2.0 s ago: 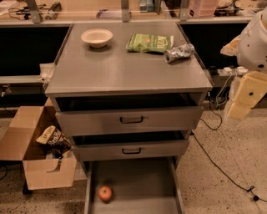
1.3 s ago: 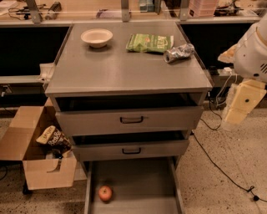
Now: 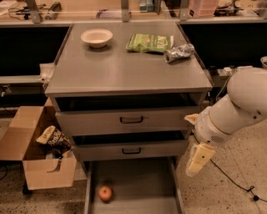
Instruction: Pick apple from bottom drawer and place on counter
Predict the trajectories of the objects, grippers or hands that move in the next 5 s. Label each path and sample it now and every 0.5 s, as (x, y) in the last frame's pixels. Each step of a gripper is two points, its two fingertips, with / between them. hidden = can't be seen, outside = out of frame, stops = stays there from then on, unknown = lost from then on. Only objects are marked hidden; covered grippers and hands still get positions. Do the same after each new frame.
white robot gripper with yellow fingers: (185, 118)/(190, 174) (176, 131)/(180, 186) (165, 146)/(168, 199) (156, 156)/(157, 206) (151, 160)/(151, 208) (146, 164)/(144, 210) (140, 167)/(136, 211) (131, 169)/(125, 211) (122, 168)/(114, 208) (121, 169)/(114, 207) (120, 170)/(114, 207)

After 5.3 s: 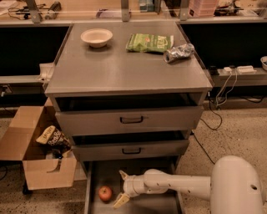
red apple: (106, 193) (106, 193) (106, 193) (106, 193) (106, 193) (106, 193) (106, 193) (105, 194) (104, 194) (109, 191) (115, 188)
white robot gripper with yellow fingers: (120, 171)/(114, 207) (115, 172)/(112, 208) (111, 174)/(110, 210) (110, 176)/(108, 212) (108, 177)/(106, 212) (107, 177)/(105, 212) (106, 178)/(104, 212) (104, 182)/(102, 208) (101, 186)/(101, 204) (106, 182)/(105, 200) (111, 178)/(110, 196)

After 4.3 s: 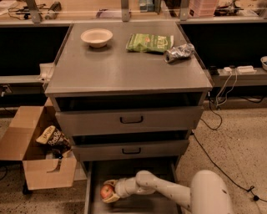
red apple: (107, 192) (113, 189) (115, 188) (115, 186) (115, 182) (113, 181) (111, 179) (108, 174) (109, 168) (111, 162) (122, 148)
white robot gripper with yellow fingers: (104, 183)/(103, 201) (109, 180)/(108, 197) (111, 178)/(110, 197) (111, 177)/(110, 196) (111, 171)/(110, 192) (109, 170)/(108, 192) (107, 168)/(106, 190) (103, 162)/(103, 186) (104, 155)/(103, 181) (106, 149)/(105, 176) (117, 135)/(115, 162)

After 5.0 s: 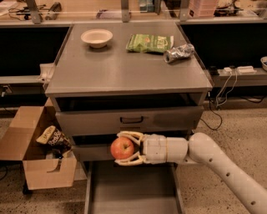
red apple: (122, 148) (129, 142) (138, 129) (147, 112) (152, 101) (156, 93) (160, 81) (162, 69) (161, 67) (160, 66) (160, 65)
white robot gripper with yellow fingers: (117, 135)/(115, 162) (124, 128)/(122, 155) (133, 115)/(130, 141) (143, 98)/(138, 124) (149, 87)/(143, 112) (152, 80)/(146, 104) (156, 68)/(150, 91) (160, 57)/(153, 78) (159, 55)/(152, 73) (159, 55)/(151, 71) (159, 54)/(151, 70)

